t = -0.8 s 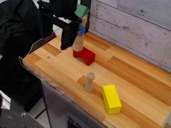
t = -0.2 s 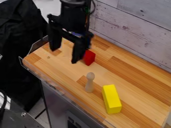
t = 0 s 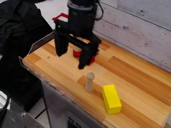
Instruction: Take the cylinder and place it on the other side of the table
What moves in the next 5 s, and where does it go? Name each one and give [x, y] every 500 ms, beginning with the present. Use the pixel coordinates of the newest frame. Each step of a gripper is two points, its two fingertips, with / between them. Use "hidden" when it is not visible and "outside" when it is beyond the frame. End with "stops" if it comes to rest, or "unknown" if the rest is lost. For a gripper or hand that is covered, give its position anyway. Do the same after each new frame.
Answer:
wooden peg figure: [90, 83] [90, 83] [90, 83] [90, 83] [90, 83] [87, 81] [98, 78] [112, 74] [127, 70] [145, 81] [150, 95]
black robot gripper: [60, 55]/[81, 68] [67, 67]/[89, 78] [70, 73]/[92, 84] [74, 73]/[95, 83] [76, 74]/[94, 83] [79, 77]/[91, 82] [92, 73]/[102, 79] [106, 68]/[116, 75] [120, 63]/[131, 71] [139, 74]/[150, 82] [146, 87]/[157, 96]

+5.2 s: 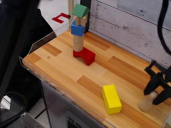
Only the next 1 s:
wooden peg figure: [148, 102] [145, 102] [143, 103]
black robot gripper: [145, 94]/[155, 103] [139, 87]/[154, 101] [132, 81]/[154, 98]

